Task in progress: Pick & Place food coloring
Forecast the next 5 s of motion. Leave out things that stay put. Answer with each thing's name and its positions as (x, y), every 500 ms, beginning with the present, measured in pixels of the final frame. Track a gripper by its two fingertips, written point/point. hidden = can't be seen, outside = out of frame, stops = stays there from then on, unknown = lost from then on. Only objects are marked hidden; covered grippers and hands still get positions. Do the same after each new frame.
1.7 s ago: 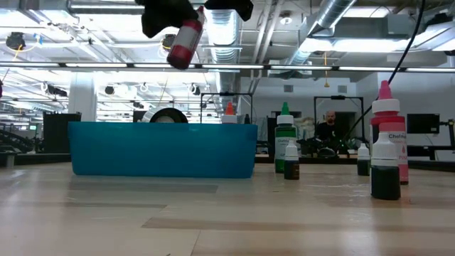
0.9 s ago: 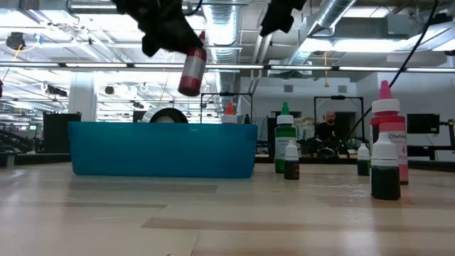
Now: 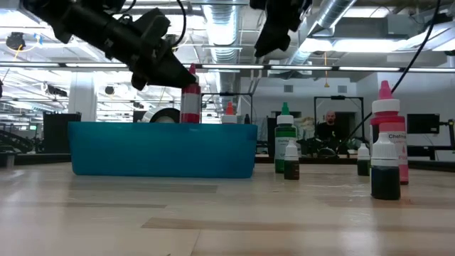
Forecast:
red food coloring bottle: (191, 101) (172, 109) (153, 117) (139, 122) (137, 127) (137, 136) stops
robot's left gripper: (191, 83)/(194, 79) (176, 104)/(180, 101) (154, 100)/(158, 98) (139, 103)/(144, 102) (137, 109)/(142, 107) (138, 119)/(142, 118) (137, 122)/(143, 120) (136, 122)/(145, 119) (137, 120)/(146, 116) (135, 102)/(144, 96) (133, 61)/(137, 47)
robot's right gripper: (256, 50)/(256, 57) (256, 57)/(256, 63) (257, 59)/(257, 65) (253, 57)/(254, 63) (251, 55)/(252, 62) (248, 53)/(249, 60) (248, 53)/(249, 59) (249, 53)/(249, 60) (253, 55)/(254, 61) (256, 55)/(256, 62) (286, 58)/(286, 63)

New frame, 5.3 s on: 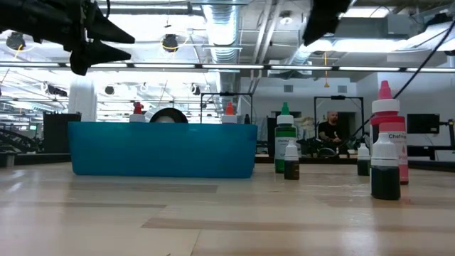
pink food coloring bottle: (388, 138) (388, 138) (388, 138) (388, 138) (388, 138) (388, 138) (388, 138) (387, 138) (380, 127) (364, 85) (349, 43)
robot's left gripper: (130, 55)/(134, 41) (130, 56)/(134, 42) (129, 57)/(134, 42) (129, 57)/(134, 42) (128, 62)/(133, 47) (128, 62)/(133, 47) (128, 63)/(133, 49) (128, 63)/(133, 49) (128, 63)/(133, 49) (128, 63)/(133, 49) (127, 67)/(132, 53)
robot's right gripper: (305, 42)/(305, 48) (336, 27)/(334, 35) (380, 40)/(375, 48) (447, 49)/(431, 58) (434, 67)/(420, 74) (423, 99)/(399, 100) (401, 120)/(379, 118) (386, 124)/(369, 122) (377, 121)/(368, 120) (367, 106)/(359, 107) (351, 50)/(345, 59)

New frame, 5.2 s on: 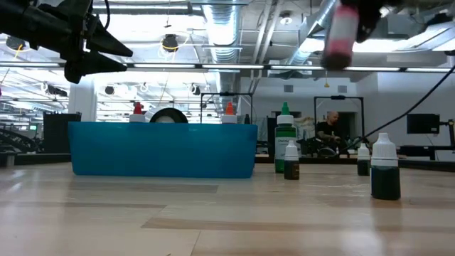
pink food coloring bottle: (343, 26) (306, 20) (269, 15) (239, 23) (235, 87) (232, 131) (232, 137) (232, 138) stops
robot's left gripper: (127, 67)/(132, 54) (127, 67)/(132, 54) (126, 67)/(132, 54) (125, 71)/(131, 58) (125, 73)/(130, 61) (124, 75)/(129, 63) stops
robot's right gripper: (339, 8)/(332, 22) outside outside (236, 10)/(236, 20) (232, 76)/(233, 81) (225, 110)/(226, 111) (226, 120)/(227, 120) (225, 120)/(226, 120) (224, 119)/(225, 119) (221, 95)/(222, 97) (247, 57)/(248, 59)

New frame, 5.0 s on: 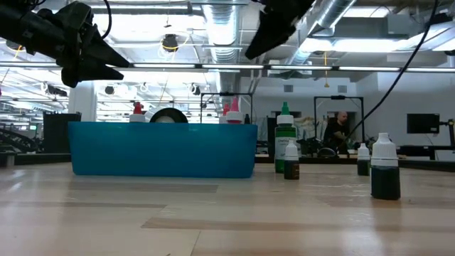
green food coloring bottle: (286, 141) (286, 141) (286, 141) (286, 141) (286, 141) (286, 141) (287, 141) (290, 141) (294, 141) stops
robot's right gripper: (247, 57)/(248, 59) (288, 71)/(287, 73) (295, 68)/(291, 71) (296, 99)/(289, 101) (297, 109)/(290, 111) (285, 117)/(279, 118) (280, 125)/(276, 126) (285, 139)/(280, 139) (291, 140)/(285, 140) (298, 142)/(290, 141) (296, 142)/(292, 141)

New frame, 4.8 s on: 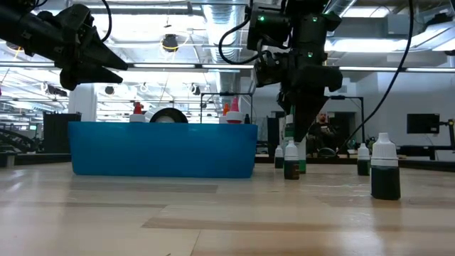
green food coloring bottle: (295, 141) (295, 135) (279, 90) (250, 30) (220, 8) (203, 7) (195, 23) (188, 38) (179, 33) stops
robot's left gripper: (123, 79)/(128, 67) (123, 79)/(128, 67) (125, 75)/(129, 60) (128, 64)/(129, 46) (142, 30)/(137, 6) (158, 24)/outside (170, 22)/outside (177, 36)/(175, 14) (179, 48)/(179, 28) (183, 57)/(183, 37) (183, 53)/(183, 41)
robot's right gripper: (297, 142)/(291, 141) (297, 141)/(293, 141) (283, 94)/(279, 97) (249, 18)/(246, 26) outside/(219, 4) outside/(200, 8) (195, 11)/(195, 21) (188, 28)/(189, 37) (181, 17)/(182, 28) (177, 14)/(178, 25) (180, 17)/(181, 28)

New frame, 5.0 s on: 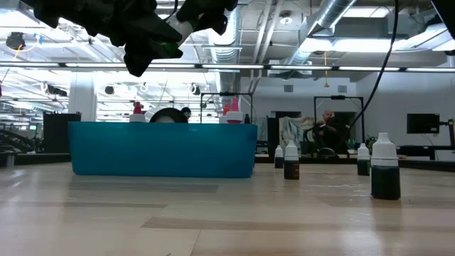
green food coloring bottle: (179, 33) (180, 34) (180, 35) (182, 37) (185, 31) (187, 17) (185, 9) (185, 6) (185, 5) (187, 7) (196, 23)
robot's left gripper: (183, 53)/(183, 41) (183, 54)/(183, 42) (182, 58)/(183, 46) (183, 60)/(184, 49) (185, 57)/(187, 47) (188, 45)/(191, 36) (191, 31)/(194, 20) (192, 23)/(195, 12) (192, 22)/(195, 11) (191, 23)/(195, 8) (171, 38)/(176, 22)
robot's right gripper: (180, 17)/(181, 28) (181, 18)/(182, 30) (184, 18)/(186, 34) (205, 16)/(206, 31) (218, 22)/(217, 37) (195, 0)/(195, 16) outside/(188, 7) outside/(187, 4) outside outside/(186, 2) (197, 20)/(198, 26)

